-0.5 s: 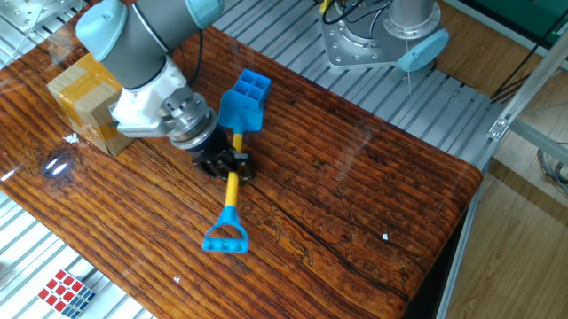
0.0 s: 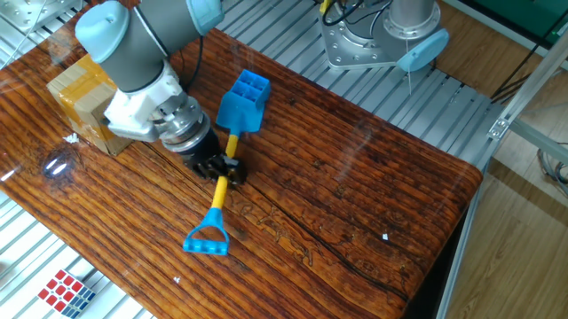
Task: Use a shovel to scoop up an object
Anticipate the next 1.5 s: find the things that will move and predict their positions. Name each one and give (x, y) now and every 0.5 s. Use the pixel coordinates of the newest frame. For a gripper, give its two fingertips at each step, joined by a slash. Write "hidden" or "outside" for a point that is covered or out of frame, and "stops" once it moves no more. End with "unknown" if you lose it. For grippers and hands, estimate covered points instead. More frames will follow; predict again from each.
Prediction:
blue and yellow toy shovel: (225, 170) (216, 168) (203, 166) (191, 163)
gripper: (230, 188)/(230, 188) (215, 188)/(215, 188) (202, 186)/(202, 186) (190, 181)/(189, 181)

